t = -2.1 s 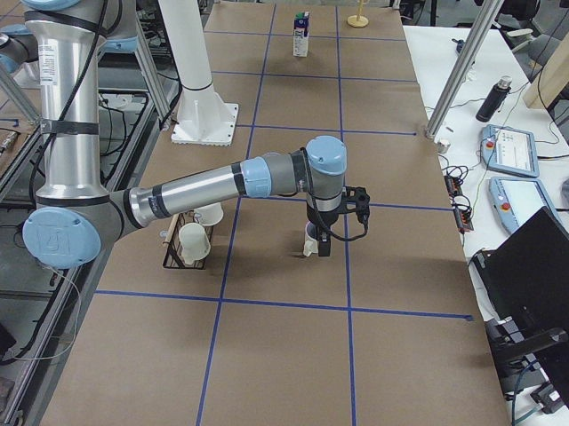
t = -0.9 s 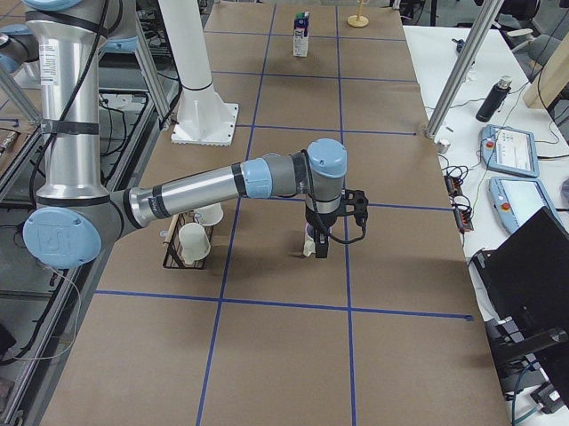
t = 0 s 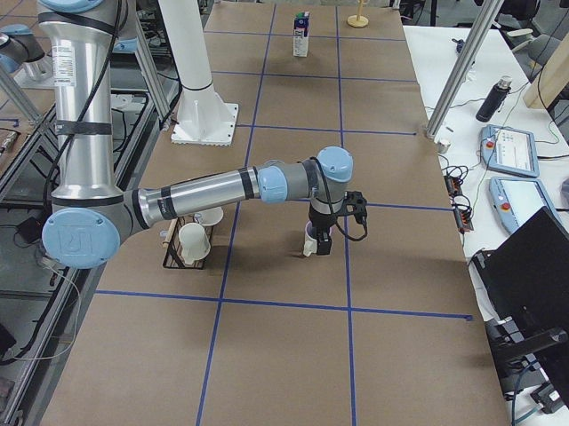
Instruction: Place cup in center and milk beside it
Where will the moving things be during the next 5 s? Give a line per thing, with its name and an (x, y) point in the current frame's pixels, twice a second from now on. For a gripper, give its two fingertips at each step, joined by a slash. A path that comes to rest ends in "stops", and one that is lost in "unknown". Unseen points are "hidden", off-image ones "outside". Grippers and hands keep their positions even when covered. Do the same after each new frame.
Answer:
white mug with dark interior: (317, 239) (317, 239) (317, 239) (317, 239) (317, 238) (320, 217) (324, 196) (328, 175) (330, 142) (333, 131) (335, 121)
robot's right gripper: (317, 224)/(322, 250) (322, 218)/(327, 243) (332, 223)/(337, 247) (330, 226)/(334, 250) (322, 228)/(327, 251) (319, 232)/(323, 250) (322, 235)/(322, 236) (331, 188)/(331, 189) (329, 132)/(329, 133) (332, 120)/(332, 121) (335, 122)/(335, 123)

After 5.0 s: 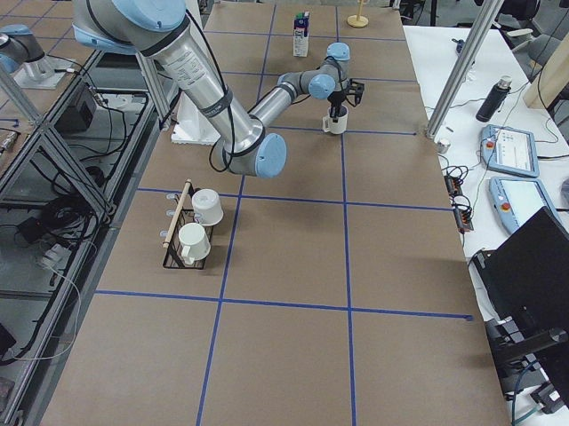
robot's left gripper: outside outside outside outside outside outside/(320, 5) (312, 8)/(311, 15) (309, 9)/(307, 16) (309, 10)/(307, 17) (309, 12)/(307, 20) (308, 15)/(306, 22)
robot's right gripper: (336, 122)/(335, 123) (333, 123)/(333, 124) (332, 124)/(332, 124) (333, 117)/(331, 126) (342, 111)/(337, 128) (341, 130)/(337, 148) (338, 140)/(336, 158) (337, 150)/(335, 168) (333, 176)/(333, 197) (322, 208)/(325, 231) (319, 212)/(322, 236)

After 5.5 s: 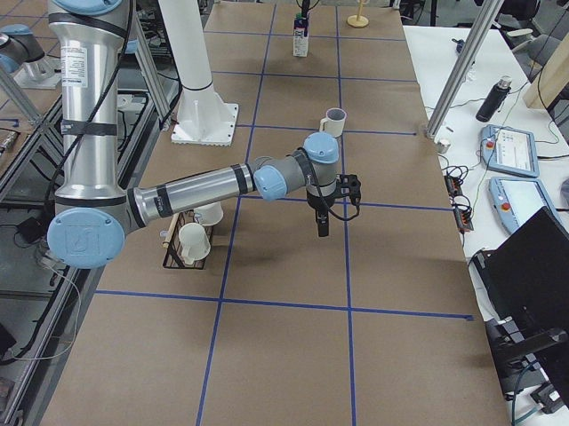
blue and white milk carton: (300, 35) (300, 35) (301, 35) (304, 38) (320, 52) (336, 67) (352, 81) (351, 90) (350, 98) stops
robot's left gripper: (307, 17)/(304, 25) (306, 18)/(304, 26) (305, 20)/(304, 26) (307, 19)/(305, 25) (323, 20)/(322, 25) (344, 40)/(346, 46) (356, 61)/(359, 69) (356, 78)/(358, 86) (354, 81)/(355, 90) stops

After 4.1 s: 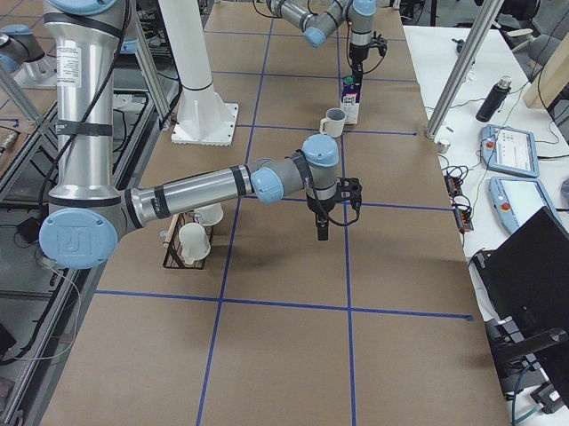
robot's left gripper: (353, 82)/(355, 90) (352, 81)/(354, 90) (351, 76)/(353, 87) (343, 47)/(344, 56) (336, 20)/(334, 31) (322, 8)/(319, 16) (319, 1)/(316, 8) stops

